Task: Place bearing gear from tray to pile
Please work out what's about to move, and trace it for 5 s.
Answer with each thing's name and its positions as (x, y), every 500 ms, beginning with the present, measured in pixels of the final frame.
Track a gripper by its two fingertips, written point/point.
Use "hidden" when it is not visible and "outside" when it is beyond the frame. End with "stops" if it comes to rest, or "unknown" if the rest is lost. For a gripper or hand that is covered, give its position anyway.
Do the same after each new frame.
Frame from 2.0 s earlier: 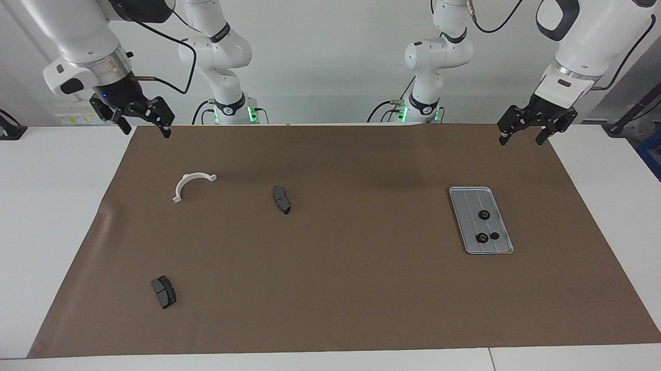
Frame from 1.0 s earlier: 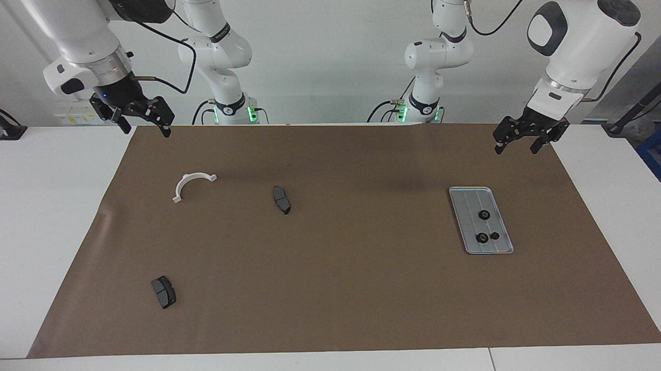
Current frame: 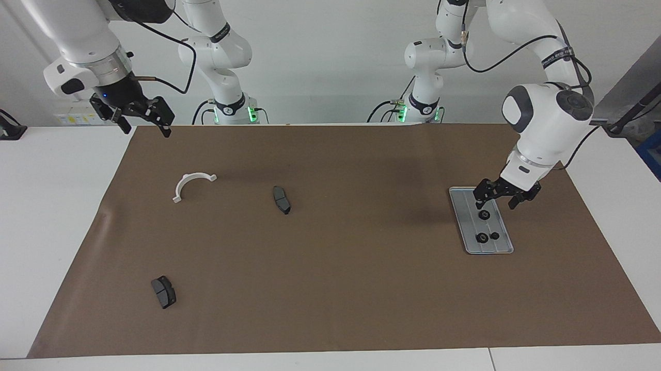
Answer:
black bearing gear: (482, 238) (482, 238) (482, 238) (482, 238) (482, 238) (482, 238) (482, 238) (482, 238) (482, 238) (479, 238) (454, 237)
robot's left gripper: (481, 207)/(511, 206) (474, 224)/(501, 224) (476, 237)/(492, 237) (477, 238)/(494, 237) (476, 241)/(493, 240) (478, 243)/(494, 241) (479, 243)/(492, 242) (480, 243)/(492, 242) (481, 243)/(491, 242) (479, 242)/(489, 241) (454, 241)/(464, 239)

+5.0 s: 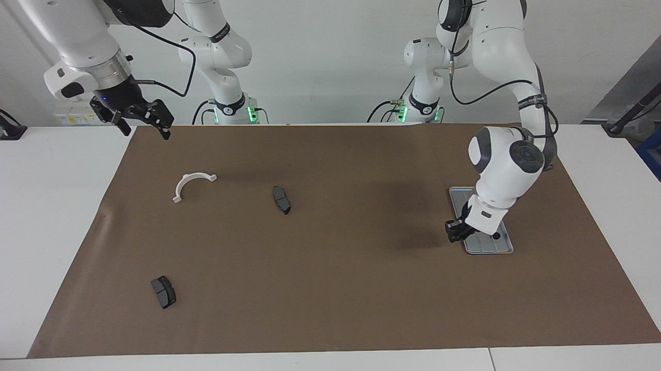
black bearing gear: (453, 237) (391, 225) (344, 212) (338, 214) stops
robot's left gripper: (452, 241)/(463, 239) (386, 230)/(395, 226) (344, 215)/(354, 211) (334, 213)/(344, 209) (333, 218)/(356, 207) (404, 240)/(426, 232) (468, 240)/(492, 238) (483, 237)/(505, 237) (487, 237)/(504, 237) stops
robot's right gripper: (128, 135)/(165, 139) (139, 163)/(174, 166) (158, 189)/(192, 191) (182, 208)/(215, 209) (196, 208)/(229, 210) (255, 206)/(287, 207) (307, 205)/(336, 206) (320, 214)/(348, 215) (326, 212)/(351, 212) (328, 214)/(346, 214) (327, 216)/(345, 216)

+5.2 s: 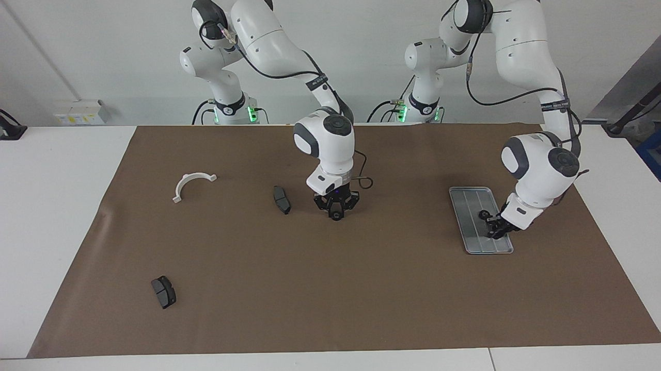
black bearing gear: (337, 215) (334, 215) (281, 218) (213, 230) (191, 248) (194, 256) (197, 257) stops
small black bearing gear: (495, 235) (495, 235) (495, 235) (487, 233) (455, 228) (412, 221) (371, 212) (343, 207) stops
robot's left gripper: (491, 237)/(502, 236) (493, 237)/(500, 236) (493, 236)/(500, 236) (491, 235)/(498, 235) (456, 231)/(463, 229) (396, 221)/(402, 218) (348, 212)/(354, 208) (332, 208)/(344, 201) (356, 216)/(374, 204) (426, 224)/(447, 217) (482, 219)/(504, 218)
robot's right gripper: (329, 216)/(343, 216) (329, 217)/(339, 217) (272, 217)/(284, 217) (200, 227)/(212, 228) (185, 251)/(196, 251) (189, 255)/(200, 256) (176, 251)/(206, 252) (168, 232)/(201, 233) (217, 222)/(249, 223) (294, 209)/(324, 209) (324, 209)/(352, 211)

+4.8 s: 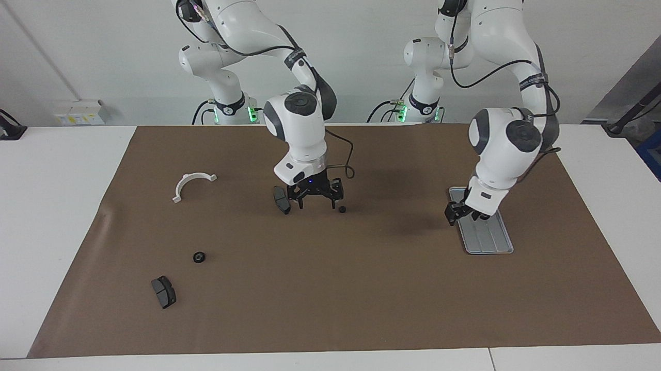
small black bearing gear: (342, 209) (342, 209) (342, 209) (342, 209) (342, 209) (342, 209) (342, 209) (342, 209) (337, 211) (275, 234) (233, 254)
black bearing gear: (484, 214) (484, 214) (484, 214) (484, 214) (484, 214) (484, 214) (484, 215) (484, 215) (482, 216) (450, 218) (397, 210)
robot's left gripper: (468, 223)/(490, 220) (487, 214)/(510, 215) (482, 212)/(503, 213) (479, 215)/(499, 215) (478, 220)/(495, 219) (479, 221)/(494, 220) (481, 222)/(491, 221) (482, 222)/(491, 221) (481, 223)/(491, 222) (460, 225)/(470, 223) (404, 219)/(413, 215)
robot's right gripper: (318, 208)/(346, 209) (326, 212)/(352, 213) (332, 214)/(348, 215) (333, 213)/(349, 214) (333, 212)/(349, 212) (335, 211)/(350, 212) (335, 211)/(350, 212) (339, 211)/(347, 212) (336, 213)/(343, 213) (273, 235)/(281, 235) (225, 256)/(232, 256)

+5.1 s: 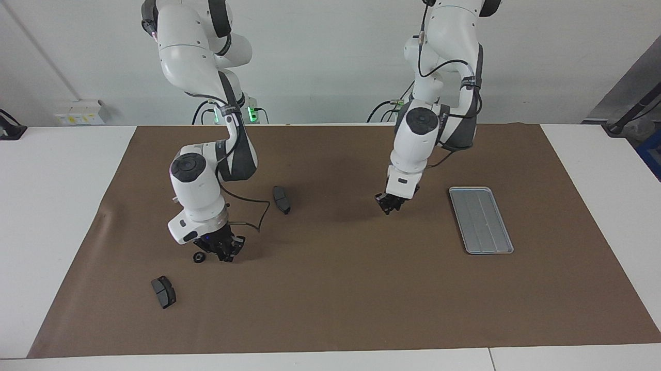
black bearing gear: (388, 208) (349, 193) (345, 194) (344, 204) stops
robot's left gripper: (396, 217)/(405, 213) (350, 201)/(359, 198) (339, 200)/(355, 195) (381, 212)/(405, 202) (478, 204)/(505, 202) (509, 177)/(538, 177) (506, 136)/(541, 136) (499, 147)/(533, 147) (502, 147)/(536, 147) (507, 149)/(542, 149) (512, 149)/(547, 149)
robot's right gripper: (222, 258)/(230, 259) (222, 263)/(229, 264) (212, 261)/(238, 263) (234, 227)/(266, 228) (311, 202)/(341, 201) (332, 205)/(360, 206) (330, 206)/(356, 207) (330, 207)/(354, 208) (333, 207)/(353, 208) (335, 207)/(352, 208) (339, 208)/(349, 208)

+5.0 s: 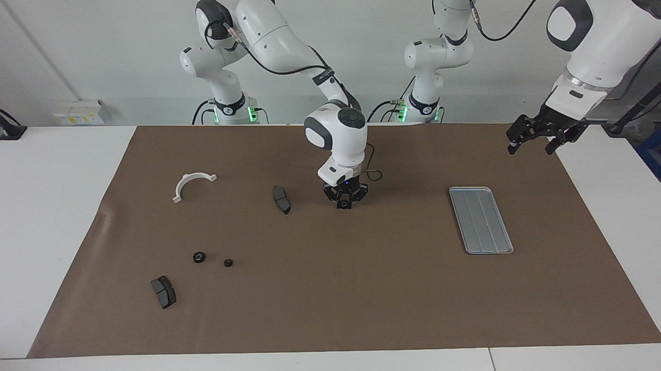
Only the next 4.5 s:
black bearing gear: (344, 204) (330, 208) (252, 215) (205, 223) (213, 224) stops
robot's left gripper: (512, 149)/(547, 149) (511, 154)/(547, 154) (498, 155)/(533, 157) stops
robot's right gripper: (339, 208)/(349, 208) (325, 212)/(336, 213) (250, 217)/(262, 217) (197, 227)/(208, 226) (207, 227)/(218, 226) (198, 227)/(225, 226) (176, 220)/(209, 221) (146, 182)/(180, 187) (137, 138)/(174, 142) (139, 136)/(175, 138)

